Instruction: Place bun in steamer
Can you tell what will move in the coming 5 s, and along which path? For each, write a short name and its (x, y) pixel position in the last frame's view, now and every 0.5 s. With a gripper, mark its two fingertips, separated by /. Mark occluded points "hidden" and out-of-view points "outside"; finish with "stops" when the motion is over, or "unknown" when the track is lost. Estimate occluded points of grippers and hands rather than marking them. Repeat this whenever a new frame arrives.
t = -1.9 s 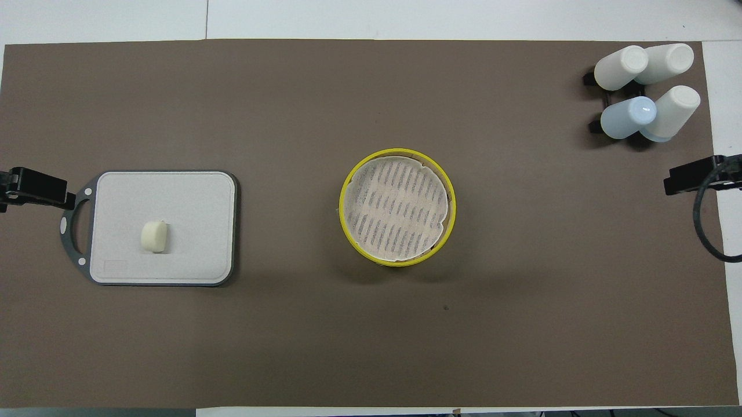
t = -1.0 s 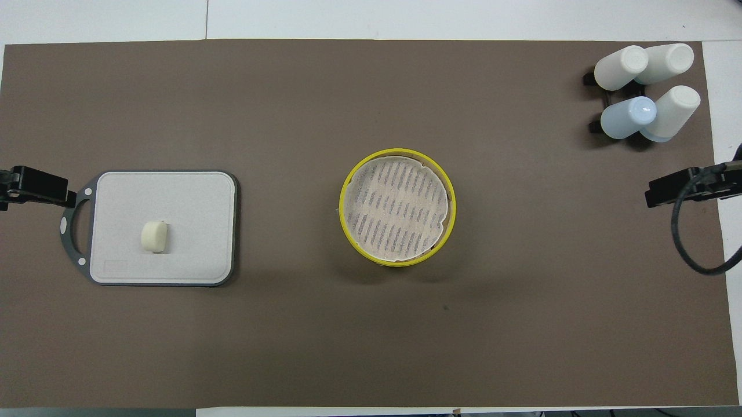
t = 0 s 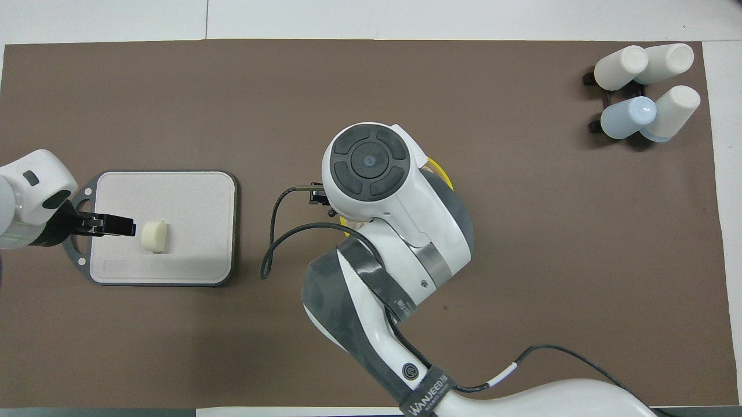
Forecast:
small white bun: (154, 236) (154, 236) (154, 236) (153, 235) (151, 230) (190, 193) (268, 176) hidden hidden hidden hidden
yellow-rimmed steamer lid: (398, 207) (398, 207) (398, 207) (412, 200) (457, 176) (562, 162) (623, 154) (623, 154) (614, 155) (577, 156) (486, 173)
robot's left gripper: (129, 228)/(79, 227) (162, 232)/(120, 228) (172, 235)/(132, 229) (172, 237)/(136, 232) (161, 235)/(150, 233) (173, 187)/(159, 190) (317, 175)/(303, 180) (398, 218)/(386, 220) (406, 213)/(372, 220) (354, 196)/(309, 211) (137, 189)/(80, 201)
robot's right gripper: (381, 202)/(331, 199) (365, 208)/(321, 206) (357, 216)/(329, 216) (344, 219)/(339, 219) (364, 201)/(360, 201) (495, 180)/(490, 181) (569, 178)/(564, 180) (565, 181)/(560, 183) (565, 181)/(560, 183) (564, 181)/(559, 183) (419, 189)/(414, 190)

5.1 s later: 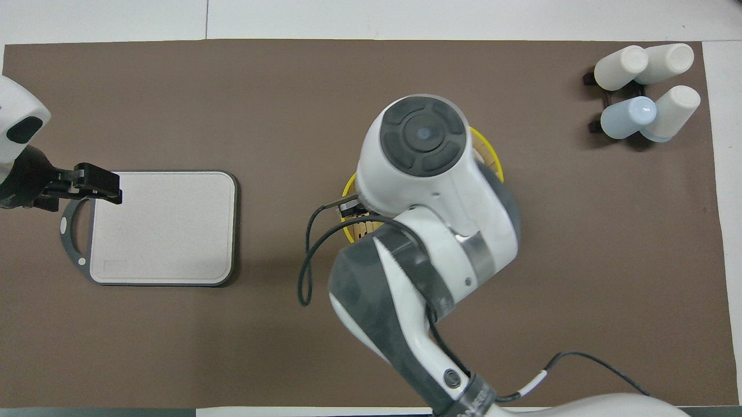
yellow-rimmed steamer lid: (439, 184) (407, 198) (402, 203) (397, 207) stops
robot's left gripper: (115, 196)/(54, 204) (87, 212)/(22, 219) (69, 219)/(3, 226) (74, 219)/(8, 225) (70, 219)/(4, 225) (71, 219)/(5, 225) (72, 218)/(6, 224) stops
robot's right gripper: (375, 205)/(371, 206) (351, 222)/(347, 224) (350, 223)/(346, 224) (345, 225)/(341, 226) (345, 224)/(339, 226) (369, 207)/(330, 218) (527, 175)/(469, 177) (656, 178)/(592, 185) (681, 186)/(616, 190) (701, 186)/(637, 187) (708, 192)/(644, 198)

